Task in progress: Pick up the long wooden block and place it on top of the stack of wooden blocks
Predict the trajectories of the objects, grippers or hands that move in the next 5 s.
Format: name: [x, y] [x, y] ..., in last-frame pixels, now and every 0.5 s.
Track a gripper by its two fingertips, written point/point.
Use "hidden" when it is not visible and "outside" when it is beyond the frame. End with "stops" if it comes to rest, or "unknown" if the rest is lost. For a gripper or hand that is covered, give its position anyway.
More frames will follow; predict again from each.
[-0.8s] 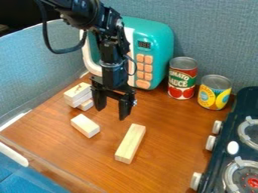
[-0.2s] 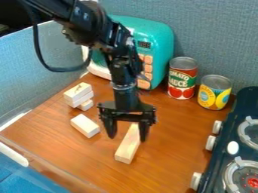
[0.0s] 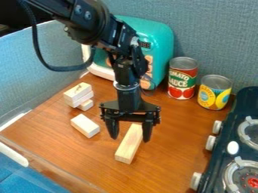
long wooden block: [130, 143] [130, 143] [130, 144] [130, 146] [130, 146] [130, 146] [130, 146] [130, 146] [126, 146] [112, 129] [100, 103]
black robot gripper: [114, 139]/[146, 142] [114, 133]/[144, 137] [114, 132]/[143, 135] [113, 138]/[142, 141] [114, 138]/[142, 141] [114, 137]/[143, 141] [115, 136]/[144, 140] [118, 139]/[145, 143] [119, 140]/[140, 145] [109, 122]/[127, 127] [100, 96]/[117, 101]

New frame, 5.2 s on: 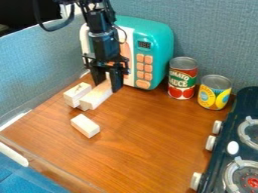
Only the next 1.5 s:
long wooden block: [98, 94] [87, 87] [77, 81] [75, 80]
black robot gripper: [99, 87]/[115, 92] [89, 82]/[103, 87] [79, 76]/[92, 80] [78, 75]/[91, 80]

